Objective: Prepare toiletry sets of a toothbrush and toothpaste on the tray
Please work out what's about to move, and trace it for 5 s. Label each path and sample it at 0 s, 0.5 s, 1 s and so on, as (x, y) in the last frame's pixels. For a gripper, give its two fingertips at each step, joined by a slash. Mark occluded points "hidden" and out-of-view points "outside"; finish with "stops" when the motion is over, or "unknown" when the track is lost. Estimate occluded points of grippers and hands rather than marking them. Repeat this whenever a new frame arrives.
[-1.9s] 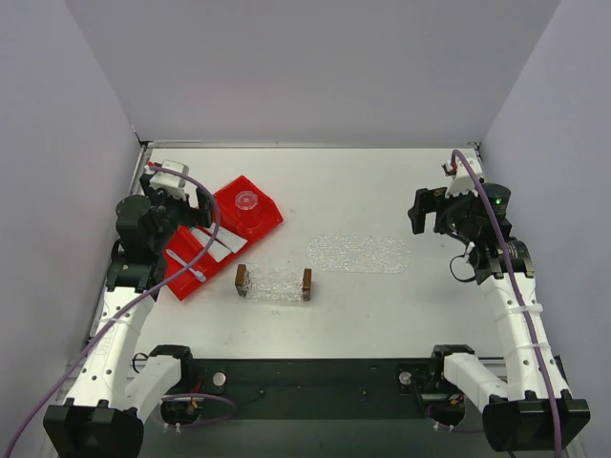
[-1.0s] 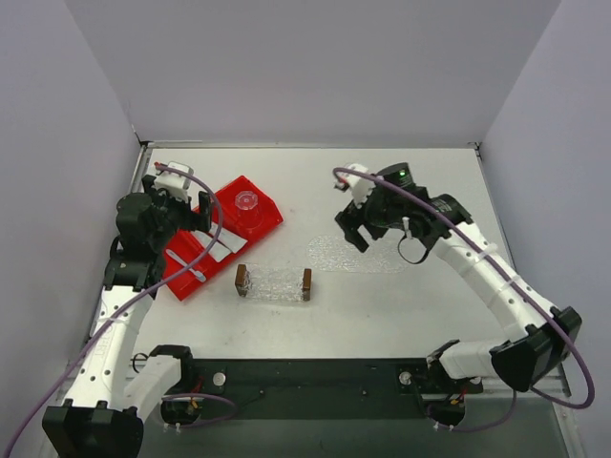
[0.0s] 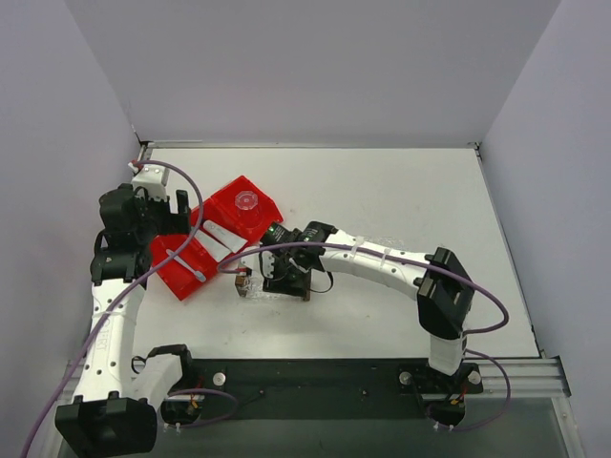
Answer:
clear holder with brown wooden ends: (273, 282) (273, 282) (272, 282) (280, 278) (317, 266) (330, 256) (341, 234) (345, 237) (344, 237) (344, 236) (339, 238)
robot's left gripper: (153, 206)/(189, 209) (153, 206)/(189, 210) (153, 206)/(189, 209) (154, 207)/(189, 211) (154, 208)/(190, 212) (155, 209)/(190, 213) (152, 209)/(188, 213) (145, 210)/(181, 211) (139, 214)/(176, 214) (141, 216)/(177, 216) (144, 216)/(179, 216)
robot's right gripper: (293, 293)/(294, 280) (291, 293)/(292, 281) (290, 292)/(291, 286) (295, 284)/(296, 278) (326, 257)/(326, 257) (340, 249)/(340, 249) (350, 227)/(350, 227) (356, 239)/(356, 239) (357, 240)/(357, 240) (359, 244)/(362, 232) (350, 231)/(360, 212)

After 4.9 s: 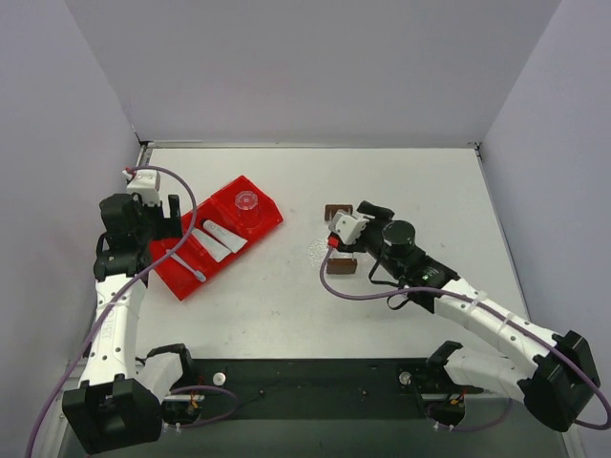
clear holder with brown wooden ends: (340, 239) (336, 236) (336, 236) (336, 236) (336, 236) (333, 235) (333, 237) (341, 235) (354, 230) (355, 238) (353, 242)
robot's right gripper: (350, 223)/(361, 205) (348, 239)/(360, 224) (347, 225)/(363, 215) (339, 240)/(353, 236) (333, 239)/(346, 239) (329, 241)/(339, 242) (335, 237)/(336, 237) (351, 228)/(351, 228) (353, 221)/(353, 221) (354, 228)/(354, 228) (350, 240)/(350, 240)

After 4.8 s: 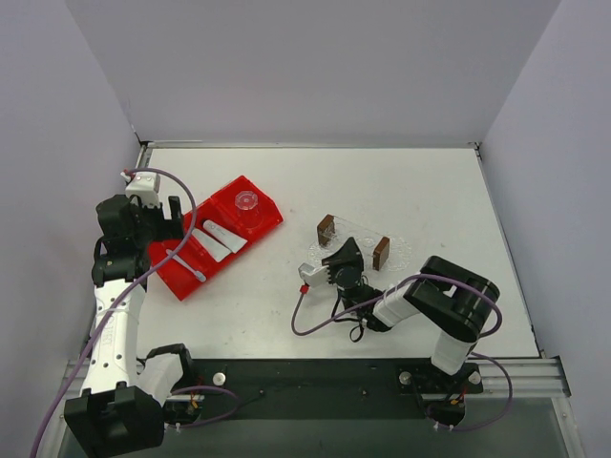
robot's right gripper: (350, 239)/(350, 239) (352, 249)/(352, 243) (349, 256)/(349, 245) (337, 239)/(348, 226) (349, 238)/(362, 224) (348, 244)/(359, 233) (350, 240)/(360, 230) (356, 240)/(365, 231) (356, 239)/(363, 233) (359, 237)/(361, 233) (358, 240)/(359, 237)

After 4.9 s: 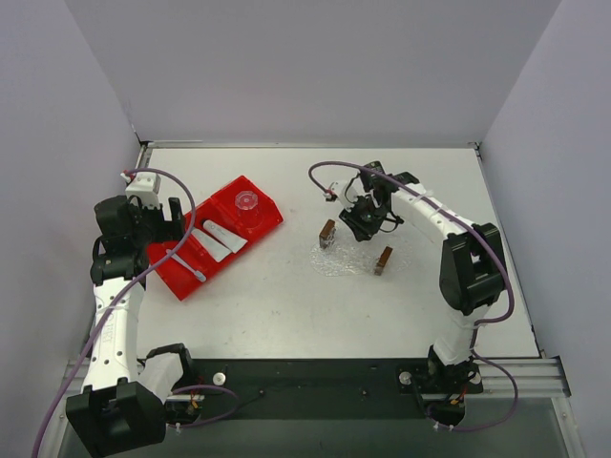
robot's left gripper: (150, 217)/(184, 218) (150, 217)/(184, 218) (151, 218)/(185, 219) (218, 210)/(241, 229) (276, 213)/(290, 234) (297, 225)/(310, 250) (292, 230)/(307, 255) (296, 229)/(311, 255) (295, 234)/(309, 260) (293, 228)/(309, 253) (291, 221)/(307, 246)
robot's right gripper: (358, 239)/(360, 235) (356, 243)/(356, 240) (353, 241)/(353, 235) (354, 237)/(359, 223) (369, 241)/(381, 227) (397, 241)/(414, 233) (404, 242)/(421, 237) (405, 242)/(421, 236) (402, 248)/(417, 241) stops

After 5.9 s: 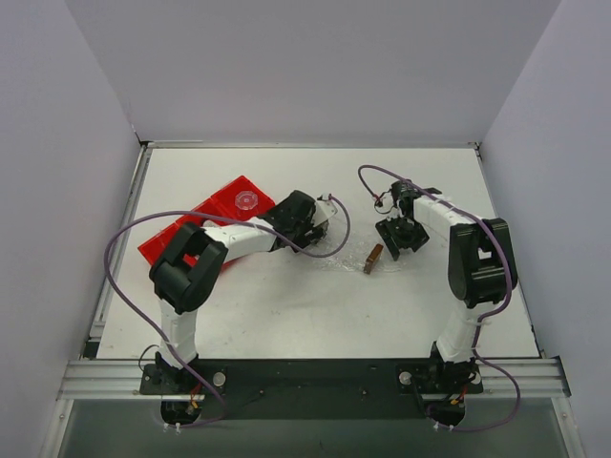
robot's left gripper: (282, 213)/(298, 237) (272, 195)/(293, 217) (290, 176)/(314, 194) (306, 190)/(328, 206) (308, 195)/(329, 211) (303, 200)/(323, 217) (301, 205)/(322, 222) (301, 205)/(322, 223) (303, 203)/(324, 221) (292, 181)/(316, 199) (233, 175)/(262, 191)
robot's right gripper: (395, 259)/(409, 252) (395, 253)/(412, 246) (381, 262)/(397, 252) (365, 273)/(379, 260) (368, 270)/(381, 256) (371, 266)/(385, 253) (373, 260)/(387, 247) (377, 257)/(391, 244) (378, 257)/(392, 244) (396, 249)/(413, 238) (385, 238)/(403, 228)

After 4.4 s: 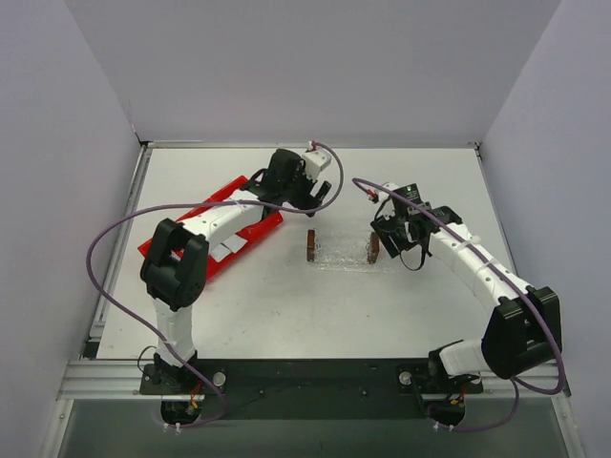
clear plastic cup: hidden hidden (247, 205) (247, 205) (247, 205) (247, 205) (247, 205) (244, 194) (258, 184) (276, 179) (289, 183)
robot's left gripper: (297, 186)/(320, 204) (242, 174)/(271, 190) (208, 189)/(239, 204) (224, 195)/(250, 210) (234, 189)/(259, 204) (237, 197)/(261, 211) (240, 200)/(258, 211) (236, 187)/(254, 199) (241, 164)/(261, 176) (262, 166)/(275, 177) (276, 171)/(287, 185)
robot's right gripper: (392, 248)/(409, 237) (388, 244)/(405, 234) (368, 236)/(388, 223) (363, 242)/(387, 225) (363, 242)/(387, 225) (364, 243)/(387, 226) (364, 244)/(388, 226) (364, 244)/(388, 226) (357, 231)/(379, 215) (341, 197)/(348, 189) (318, 196)/(320, 192)

